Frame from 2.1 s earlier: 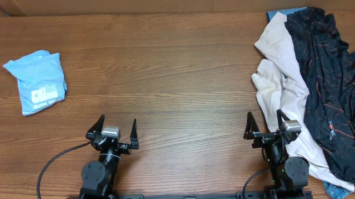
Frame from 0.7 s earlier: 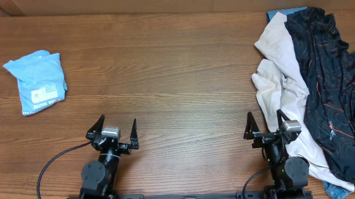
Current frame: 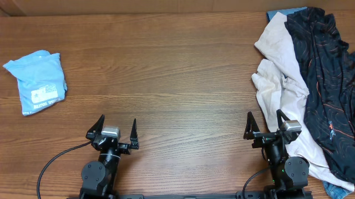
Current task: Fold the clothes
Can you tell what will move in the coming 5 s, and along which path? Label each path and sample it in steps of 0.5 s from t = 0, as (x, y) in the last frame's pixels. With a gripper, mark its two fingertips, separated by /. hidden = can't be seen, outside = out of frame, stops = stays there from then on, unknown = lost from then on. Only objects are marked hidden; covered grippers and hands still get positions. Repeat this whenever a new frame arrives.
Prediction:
black patterned jersey: (327, 91) (327, 91) (327, 91) (327, 91) (327, 91) (327, 91) (328, 90) (325, 82) (309, 67) (283, 72) (264, 80)
robot's left gripper: (104, 116)/(134, 119) (105, 119)/(134, 121) (100, 113)/(131, 116) (100, 105)/(132, 108) (100, 104)/(132, 107) stops
robot's right gripper: (249, 114)/(277, 111) (251, 115)/(279, 114) (259, 104)/(288, 109) (264, 87)/(292, 96) (321, 126)/(339, 152) (319, 132)/(335, 156) (321, 150)/(321, 150) (329, 110)/(329, 110) (236, 83)/(237, 83) (176, 97)/(176, 97) (163, 78)/(186, 70)

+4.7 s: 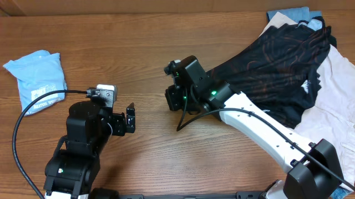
black patterned jersey: (275, 74) (259, 83) (254, 86) (255, 86) (201, 77) (180, 75) (179, 75) (179, 75) (177, 75) (169, 78) (168, 80)
robot's left gripper: (100, 102)/(132, 105) (104, 102)/(135, 106) (144, 97)/(169, 103) (173, 104)/(174, 104) (104, 47)/(115, 44) (114, 96)/(139, 89) (154, 108)/(175, 112) (166, 113)/(168, 114) (151, 116)/(151, 116) (107, 114)/(107, 114) (103, 115)/(103, 115)
robot's right gripper: (166, 96)/(166, 96) (181, 65)/(209, 60) (250, 63)/(282, 69) (266, 67)/(298, 76) (267, 69)/(299, 78) (267, 69)/(299, 79) (267, 69)/(299, 79) (267, 69)/(299, 79) (267, 69)/(299, 78) (256, 82)/(285, 90) (266, 102)/(267, 102)

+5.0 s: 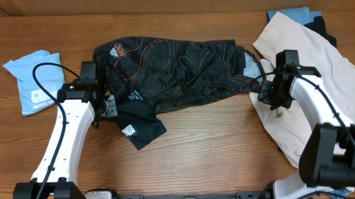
off-white garment: (307, 99) (312, 98) (321, 99) (325, 100) stops
blue jeans: (316, 95) (318, 95) (325, 96) (329, 96) stops
plain black garment: (312, 86) (314, 86) (323, 88) (329, 88) stops
robot's right gripper: (266, 102)/(267, 102) (267, 90)/(269, 91) (304, 88)/(308, 91) (274, 73)/(287, 79) (240, 78)/(253, 79) (240, 85)/(249, 85) (249, 82)/(249, 82) (243, 81)/(253, 81) (241, 81)/(250, 82) (244, 84)/(246, 85) (254, 75)/(254, 75)

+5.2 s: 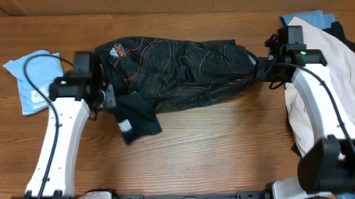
black patterned jersey: (166, 78) (163, 80) (173, 90) (173, 91) (163, 54) (162, 31) (173, 56) (175, 66) (176, 76) stops
robot's left gripper: (103, 102)/(103, 102) (49, 83)/(49, 83) (32, 88)/(33, 88) (48, 53)/(48, 53) outside (67, 38)/(67, 38) (98, 76)/(98, 76) (111, 123)/(111, 122) (103, 142)/(103, 142) (91, 117)/(91, 117) (91, 104)/(91, 104)
robot's right gripper: (260, 74)/(260, 74) (295, 49)/(295, 49) (337, 41)/(337, 41) (288, 26)/(288, 26) outside (296, 22)/(296, 22) (285, 68)/(285, 68) (274, 108)/(274, 108) (283, 119)/(283, 119) (280, 97)/(280, 97) (269, 84)/(269, 85)

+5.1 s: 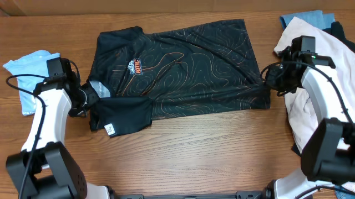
robot's left gripper: (92, 104)/(92, 104) (93, 99)/(94, 99) (91, 100)/(98, 95) (105, 118)/(112, 113) (100, 131)/(109, 127) (101, 127)/(110, 122) (114, 129)/(115, 129) (116, 101)/(116, 101) (110, 79)/(111, 78) (107, 101)/(119, 93) (107, 120)/(120, 112)
robot's right gripper: (266, 84)/(266, 84) (260, 78)/(260, 78) (255, 77)/(266, 80) (254, 85)/(263, 87) (252, 89)/(263, 92) (252, 92)/(263, 95) (252, 92)/(263, 95) (253, 93)/(264, 95) (254, 92)/(265, 95) (254, 92)/(265, 95) (255, 92)/(269, 96)

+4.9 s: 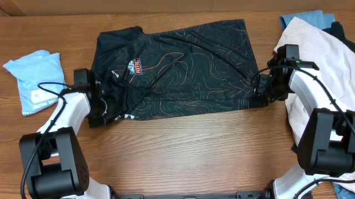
black patterned jersey: (175, 74) (175, 75) (175, 76) (180, 86) (183, 92) (183, 92) (181, 94) (173, 98) (169, 101) stops
robot's left gripper: (108, 119)/(120, 111) (106, 120)/(119, 112) (104, 124)/(114, 118) (98, 145)/(103, 142) (97, 148)/(100, 146) (82, 131)/(100, 120) (93, 132)/(102, 126) (84, 146)/(84, 146) (81, 150)/(82, 149) (75, 140)/(77, 138) (75, 141)/(77, 138)
robot's right gripper: (254, 92)/(269, 95) (253, 100)/(268, 104) (260, 107)/(260, 107) (268, 135)/(268, 135) (268, 141)/(268, 141) (266, 135)/(267, 136) (266, 135)/(267, 136) (263, 135)/(265, 136) (263, 137)/(264, 138) (265, 137)/(267, 138) (264, 138)/(272, 141)

